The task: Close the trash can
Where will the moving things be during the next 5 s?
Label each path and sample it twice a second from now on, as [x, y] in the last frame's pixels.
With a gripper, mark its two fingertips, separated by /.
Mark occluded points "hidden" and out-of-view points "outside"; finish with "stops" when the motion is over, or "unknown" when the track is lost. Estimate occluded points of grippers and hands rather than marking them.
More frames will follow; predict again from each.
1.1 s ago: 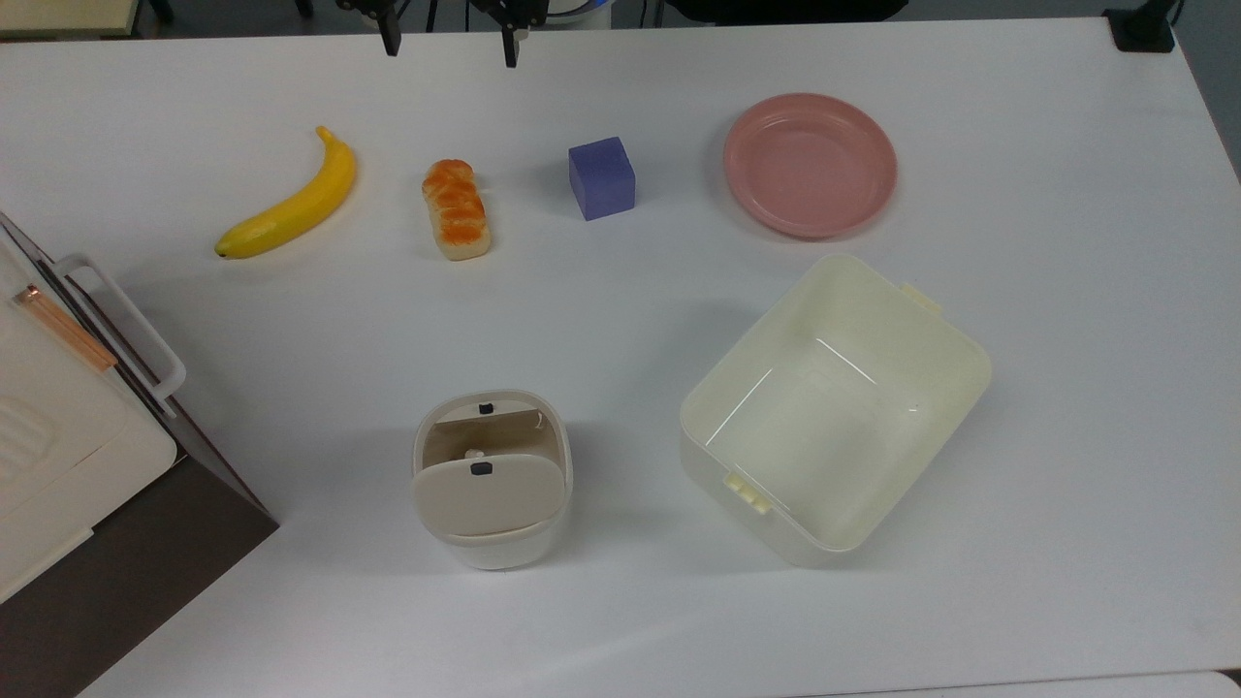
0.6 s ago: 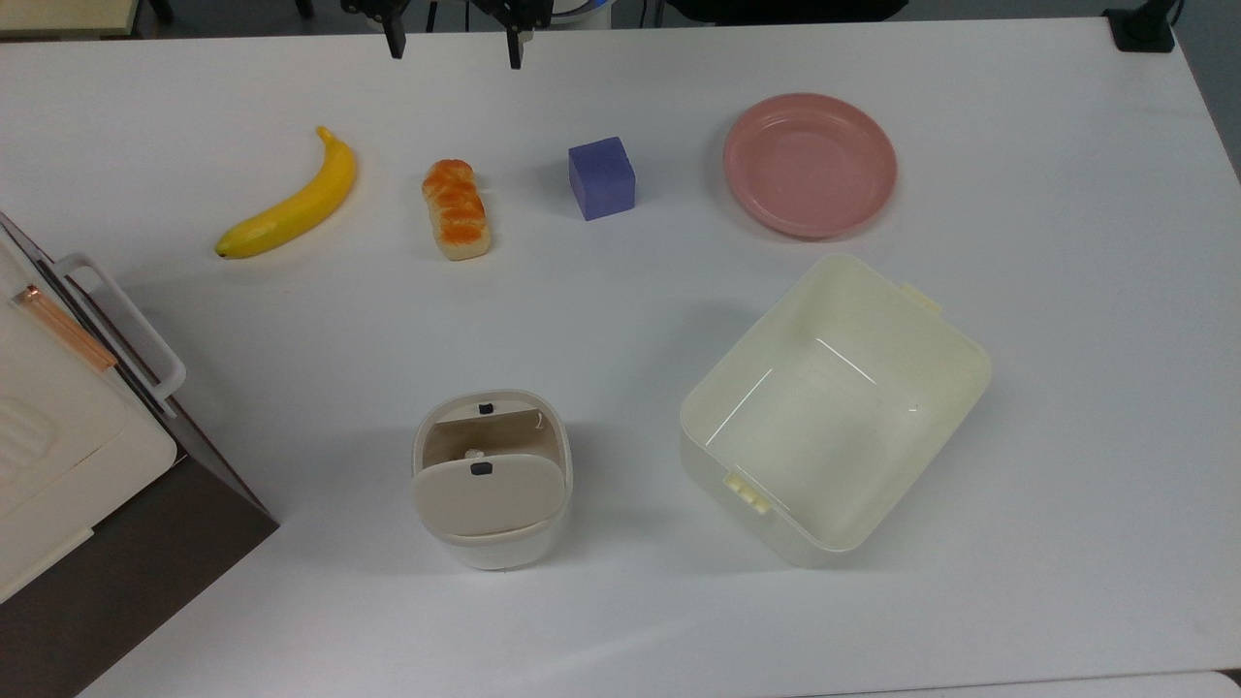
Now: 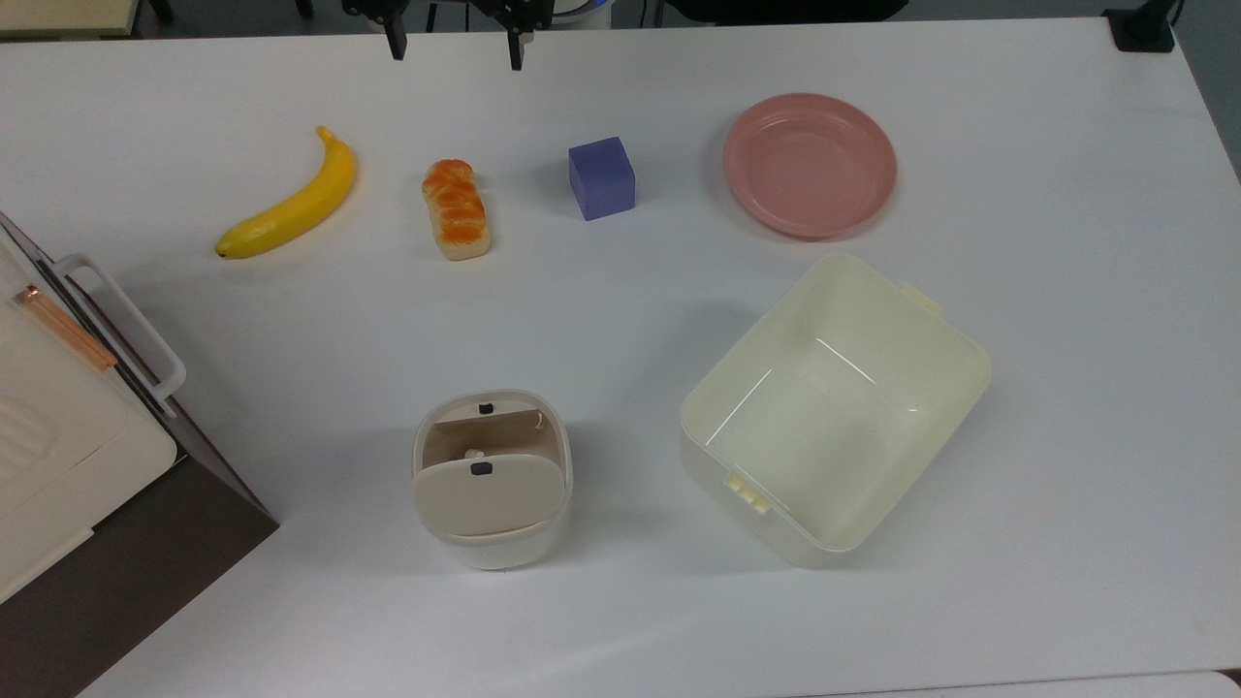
gripper: [408, 56]/[515, 65] [408, 56]/[515, 65] [408, 56]/[515, 66] [408, 56]/[515, 66] [422, 68]/[515, 73] [506, 221]/[510, 222] [512, 308]/[513, 308] [490, 385]/[491, 385] [497, 452]/[497, 453] [460, 465]/[460, 466] [460, 475]/[460, 475]

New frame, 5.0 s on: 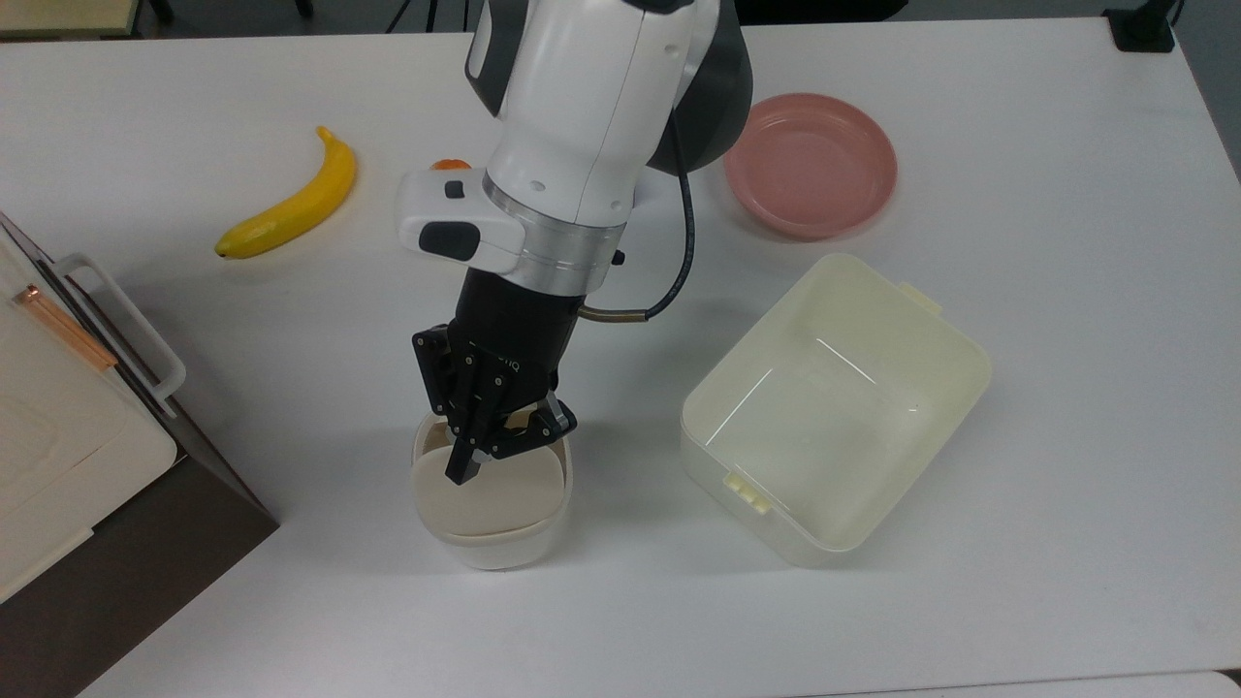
beige trash can lid: [487, 487] [489, 469] stops
gripper: [460, 475]/[461, 475] [471, 436]/[472, 436] [488, 425]/[489, 425] [489, 422]/[490, 423] [488, 417]/[489, 418] [455, 355]/[456, 356] [439, 183]/[440, 183] [450, 110]/[451, 110] [451, 89]/[465, 90] [411, 75]/[511, 80] [418, 55]/[525, 58]

